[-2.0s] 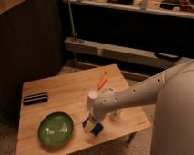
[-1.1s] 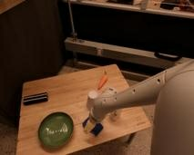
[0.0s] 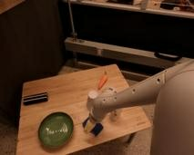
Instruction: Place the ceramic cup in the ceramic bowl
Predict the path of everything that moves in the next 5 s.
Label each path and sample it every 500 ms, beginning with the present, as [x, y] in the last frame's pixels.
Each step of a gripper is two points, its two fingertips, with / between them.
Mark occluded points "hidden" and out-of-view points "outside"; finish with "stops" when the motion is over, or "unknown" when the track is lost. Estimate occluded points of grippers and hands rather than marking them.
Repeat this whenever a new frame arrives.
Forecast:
robot's right gripper: [85, 130]/[95, 112] [87, 117]/[97, 99] [90, 100]/[99, 84] [87, 101]/[97, 85] [85, 101]/[95, 85] [85, 101]/[95, 85] [85, 102]/[94, 87] [85, 103]/[94, 88] [87, 103]/[95, 90] [90, 100]/[93, 95] [91, 97]/[92, 97]

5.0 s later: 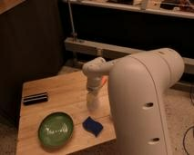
white ceramic cup: [93, 101] [94, 103] [92, 102] [90, 102] [79, 104] [67, 109] [57, 118] [54, 121] [54, 122] [54, 124] [57, 127]
robot's right gripper: [91, 97]/[92, 97] [92, 98]/[93, 97] [98, 93]/[98, 92] [92, 95]/[93, 94] [83, 98]/[83, 97] [65, 103]/[65, 101] [54, 111]/[54, 110] [52, 113]/[52, 112] [54, 121]/[51, 109] [53, 129]/[47, 107] [54, 130]/[48, 107]

